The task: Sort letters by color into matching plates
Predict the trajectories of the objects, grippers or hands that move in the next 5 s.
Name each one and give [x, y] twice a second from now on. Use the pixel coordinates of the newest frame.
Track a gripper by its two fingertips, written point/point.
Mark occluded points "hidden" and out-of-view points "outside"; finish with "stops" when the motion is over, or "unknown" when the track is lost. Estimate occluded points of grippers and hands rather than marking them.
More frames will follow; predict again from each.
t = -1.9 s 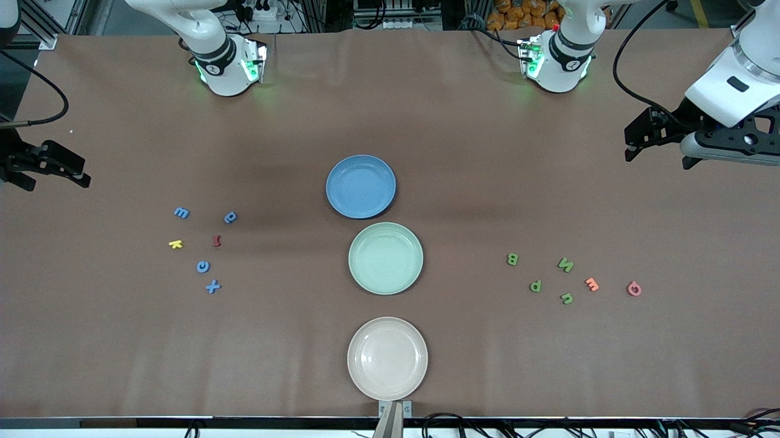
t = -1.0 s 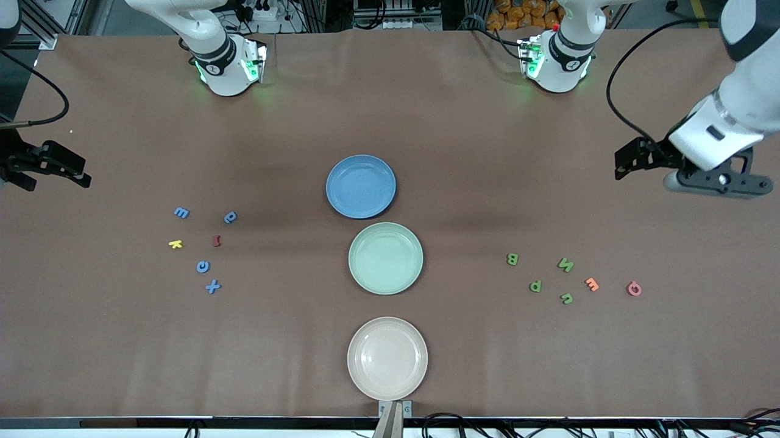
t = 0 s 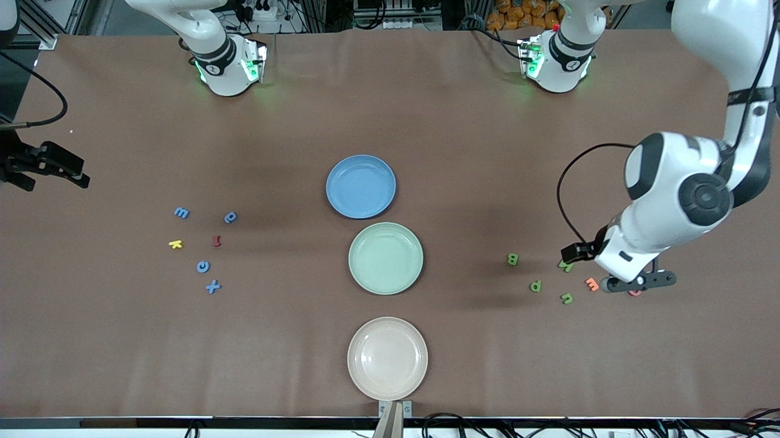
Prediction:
robot's left gripper: [567, 261]/[605, 257] [543, 281]/[578, 279] [533, 291]/[567, 290] [519, 287]/[552, 289] [518, 286]/[551, 289] [524, 290]/[539, 288] [526, 290]/[536, 289] [513, 291]/[522, 289] [468, 281]/[477, 278] [419, 261]/[428, 258] [389, 250]/[402, 246]
robot's right gripper: [37, 187]/[86, 183] [54, 188]/[102, 184] [80, 209]/[125, 206] [130, 256]/[169, 248] [169, 281]/[203, 266] [195, 287]/[216, 272] [200, 288]/[220, 272] [201, 292]/[220, 277] [204, 291]/[219, 280] [207, 291]/[216, 283] [232, 279]/[241, 271]

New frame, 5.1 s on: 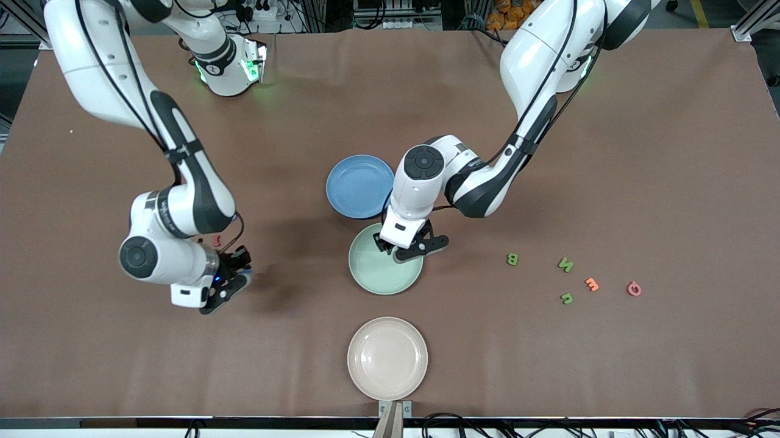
robot's left gripper: [387, 251]/[403, 246] [421, 270]/[452, 258] [508, 281]/[542, 271] [499, 257]/[533, 254] [495, 246]/[528, 250] [494, 249]/[525, 254] [502, 255]/[517, 258] [500, 261]/[510, 261] [479, 261]/[488, 261] [423, 251]/[433, 249] [398, 243]/[416, 241]
robot's right gripper: [238, 274]/[247, 267] [297, 229]/[307, 223] [348, 195]/[358, 190] [352, 179]/[369, 171] [313, 199]/[345, 190] [234, 232]/[268, 231] [195, 249]/[227, 253] [192, 260]/[220, 261] [195, 262]/[221, 260] [196, 264]/[214, 262] [199, 264]/[210, 262]

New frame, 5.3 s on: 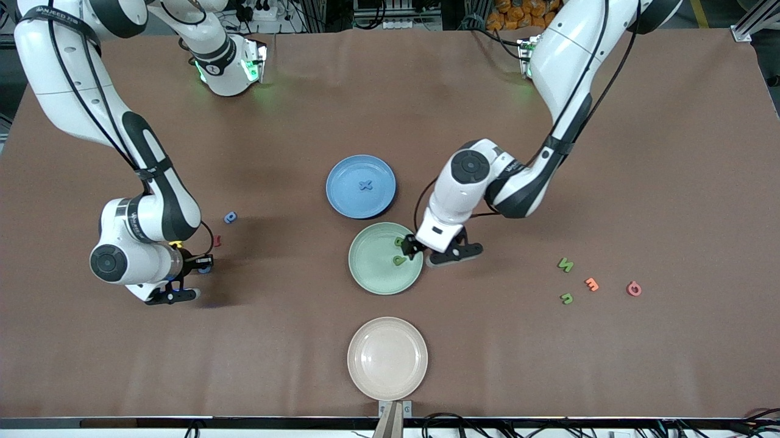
round blue letter G: [202, 266] [224, 258] [245, 250] hidden hidden hidden hidden hidden hidden [369, 176] [369, 176]
robot's left gripper: [409, 256]/[438, 250] [487, 279]/[519, 272] [528, 273]/[560, 270] [565, 273]/[594, 261] [554, 277]/[574, 255] [557, 278]/[575, 257] [556, 277]/[569, 263] [558, 278]/[567, 269] [518, 289]/[525, 281] [437, 280]/[445, 272] [381, 263]/[391, 256]
robot's right gripper: [199, 264]/[210, 262] [210, 264]/[221, 262] [233, 253]/[244, 251] [278, 227]/[289, 223] [332, 192]/[342, 187] [356, 176]/[367, 171] [363, 173]/[372, 169] [361, 176]/[372, 171] [345, 188]/[371, 178] [315, 204]/[347, 195] [269, 228]/[303, 225]

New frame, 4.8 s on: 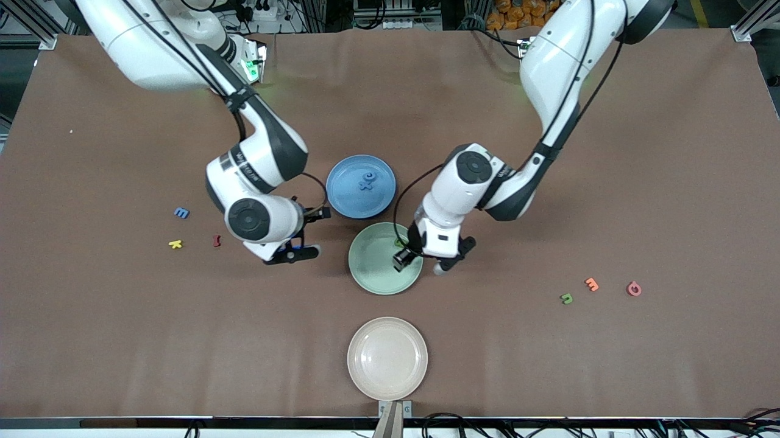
robot's left gripper: [396, 269]/[405, 262] [381, 271]/[401, 258] [478, 303]/[502, 282] [532, 306]/[557, 287] [548, 302]/[576, 288] [548, 299]/[578, 288] [554, 303]/[584, 292] [554, 303]/[581, 294] [564, 303]/[573, 300] [563, 308]/[572, 305] [521, 303]/[529, 298]
robot's right gripper: [288, 219]/[322, 213] [232, 231]/[267, 230] [186, 231]/[220, 228] [149, 235]/[184, 231] [176, 221]/[209, 218] [206, 210]/[236, 213] [210, 209]/[231, 212] [220, 210]/[237, 218] stops

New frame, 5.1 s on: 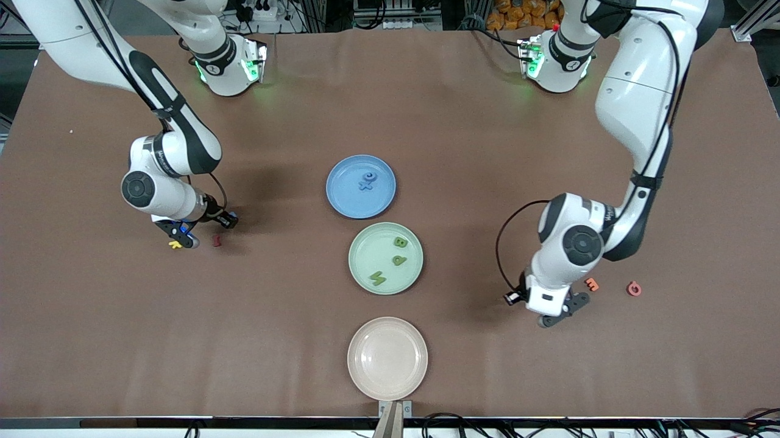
robot's left gripper: [514, 301]/[522, 296] [458, 283]/[465, 278] [401, 269]/[409, 263] [376, 259]/[392, 251] [414, 281]/[443, 265] [477, 286]/[508, 271] [489, 243]/[517, 237] [515, 234]/[546, 230] [543, 221]/[578, 222] [580, 208]/[621, 208] [611, 187]/[657, 186]
robot's right gripper: [221, 210]/[235, 221] [227, 215]/[233, 220] [238, 208]/[246, 213] [271, 202]/[279, 206] [317, 195]/[325, 199] [356, 176]/[364, 180] [360, 171]/[368, 175] [359, 173]/[367, 177] [352, 179]/[359, 183] [350, 184]/[358, 188] [347, 189]/[355, 193]

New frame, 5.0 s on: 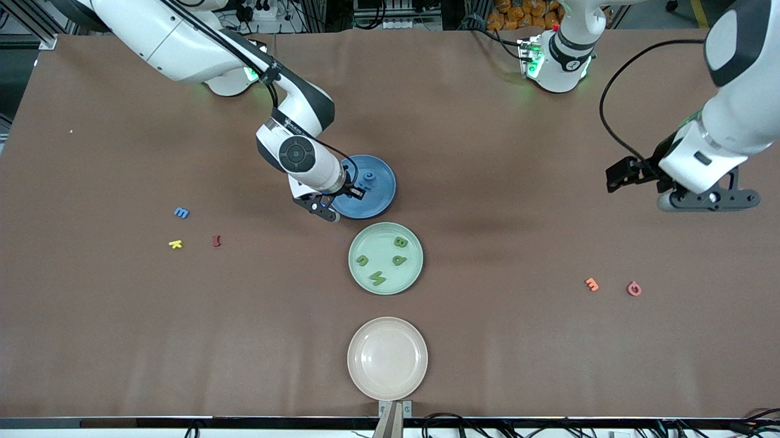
robot's left gripper: [610, 189]/[656, 188] [620, 178]/[665, 175] [645, 180]/[688, 173] [643, 169]/[686, 163] [662, 172]/[709, 170] [646, 178]/[700, 180] [629, 176]/[681, 178] stops
robot's right gripper: [348, 189]/[355, 193] [336, 195]/[351, 202] [302, 198]/[330, 211] [222, 207]/[254, 212] [215, 207]/[248, 209] [215, 207]/[248, 209] [207, 209]/[240, 207] [207, 209]/[240, 207] [200, 215]/[233, 207] stops

